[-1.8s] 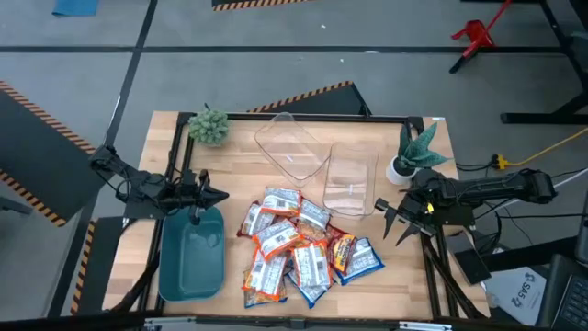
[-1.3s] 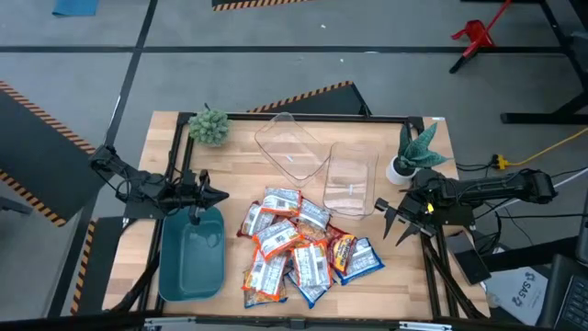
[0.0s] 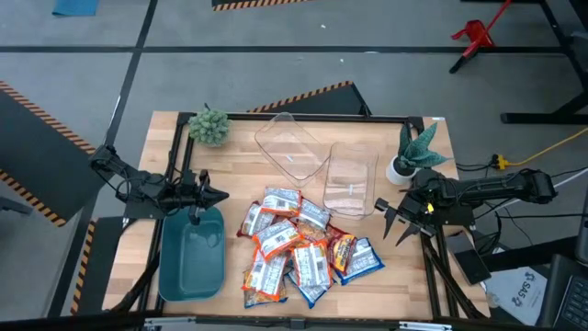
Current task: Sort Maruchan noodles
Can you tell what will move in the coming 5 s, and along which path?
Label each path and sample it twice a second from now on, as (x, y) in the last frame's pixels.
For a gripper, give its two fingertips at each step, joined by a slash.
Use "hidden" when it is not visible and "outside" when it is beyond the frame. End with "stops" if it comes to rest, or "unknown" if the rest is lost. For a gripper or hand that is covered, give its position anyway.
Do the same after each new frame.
robot's left gripper: (228, 196)/(228, 196) (228, 196)/(228, 196) (228, 196)/(228, 196) (228, 196)/(228, 196) (228, 196)/(228, 196) (228, 196)/(228, 196) (228, 195)/(228, 195) (228, 194)/(228, 194) (228, 192)/(228, 192) (228, 184)/(228, 184) (227, 183)/(227, 183)
robot's right gripper: (396, 246)/(385, 239) (396, 246)/(385, 239) (387, 240)/(377, 233) (380, 224)/(372, 215) (374, 209)/(368, 200) (358, 187)/(357, 179) (351, 210)/(349, 201) (330, 193)/(330, 181) (321, 230)/(322, 214) (321, 247)/(331, 235) (321, 249)/(332, 239)

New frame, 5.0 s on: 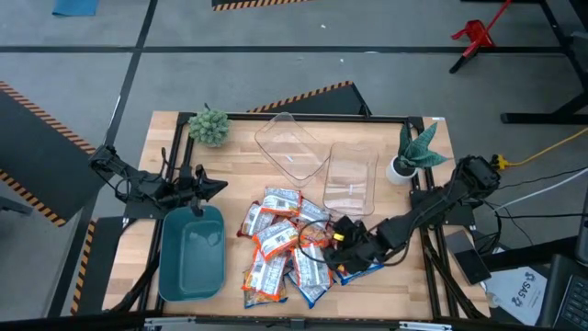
orange noodle packet: (311, 265) (311, 265) (310, 264) (310, 263) (308, 259) (311, 229) (313, 203) (314, 195) (314, 188) stops
robot's left gripper: (227, 183)/(227, 183) (225, 179)/(225, 179) (225, 179)/(225, 179) (224, 175)/(224, 175) (224, 174)/(224, 174) stops
robot's right gripper: (321, 249)/(332, 239) (318, 261)/(327, 249) (313, 260)/(323, 247) (317, 259)/(321, 253) (314, 248)/(314, 248) (313, 233)/(313, 233) (333, 184)/(333, 184) (345, 177)/(345, 176) (302, 202)/(314, 191) (301, 196)/(315, 189) (304, 193)/(312, 190)

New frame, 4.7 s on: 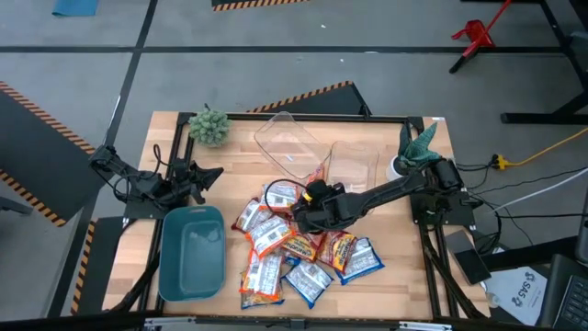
orange noodle packet: (312, 188) (311, 186) (313, 185) (338, 155) (353, 172) (350, 182) (345, 186) (342, 189) (350, 172) stops
clear plastic container: (351, 178) (350, 179) (350, 179) (350, 179) (350, 179) (350, 179) (350, 179) (350, 179) (356, 160) (357, 155) (357, 155)
robot's right gripper: (300, 195)/(314, 189) (307, 193)/(307, 192) (307, 185)/(307, 185) (339, 162)/(339, 162) (359, 177)/(359, 177) (350, 187)/(356, 182) (338, 208)/(347, 195) (343, 218)/(350, 205) (368, 190)/(377, 180) (337, 197)/(347, 186) (305, 240)/(312, 226)

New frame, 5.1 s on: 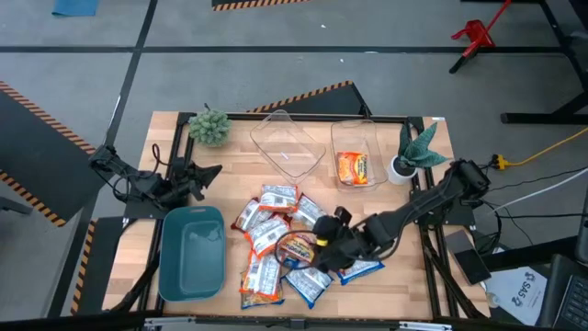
orange noodle packet: (270, 235) (270, 235) (270, 235) (270, 235) (269, 235) (268, 234) (267, 231) (259, 218) (294, 191) (330, 165) (351, 149)
robot's left gripper: (222, 166)/(222, 166) (221, 179)/(220, 181) (215, 190)/(210, 198) (218, 190)/(212, 200) (221, 187)/(216, 197) (223, 181)/(220, 191) (223, 178)/(220, 187) stops
robot's right gripper: (308, 243)/(315, 230) (298, 246)/(300, 230) (289, 253)/(288, 237) (278, 259)/(273, 244) (276, 253)/(271, 234) (272, 245)/(269, 226) (271, 238)/(271, 230) (264, 224)/(264, 217) (309, 172)/(312, 166) (353, 147)/(357, 143) (351, 150)/(353, 145)

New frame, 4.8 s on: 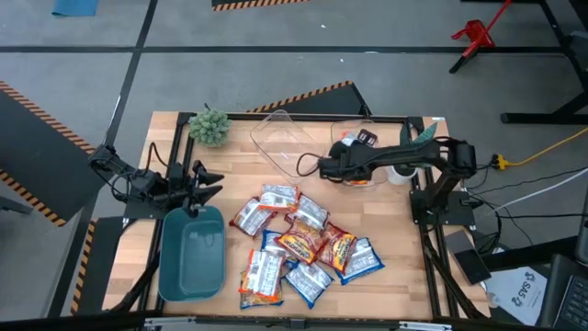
orange noodle packet: (278, 198) (278, 198) (278, 198) (278, 198) (278, 198) (278, 198) (278, 198) (278, 198) (278, 198) (277, 198) (290, 179)
robot's right gripper: (354, 149)/(357, 144) (349, 151)/(351, 146) (350, 151)/(354, 138) (313, 166)/(319, 154) (283, 220)/(285, 204) (272, 233)/(274, 210) (274, 224)/(277, 201) (275, 217)/(278, 195) (279, 213)/(281, 194) (280, 206)/(281, 199) (268, 204)/(270, 198)

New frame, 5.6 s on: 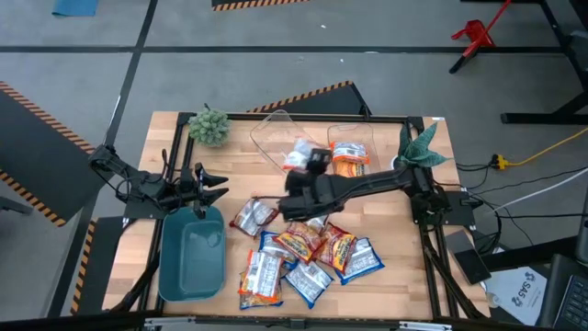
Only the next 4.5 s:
orange noodle packet: (304, 157) (334, 167) (355, 174) (354, 174) (353, 177) (353, 175) (353, 173) (354, 171) stops
robot's right gripper: (308, 168)/(310, 162) (348, 169)/(351, 163) (358, 184)/(360, 179) (357, 184)/(359, 176) (354, 185)/(358, 170) (353, 189)/(354, 182) (356, 186)/(356, 185) (354, 178)/(354, 175) (352, 183)/(353, 180) (350, 178)/(351, 175)

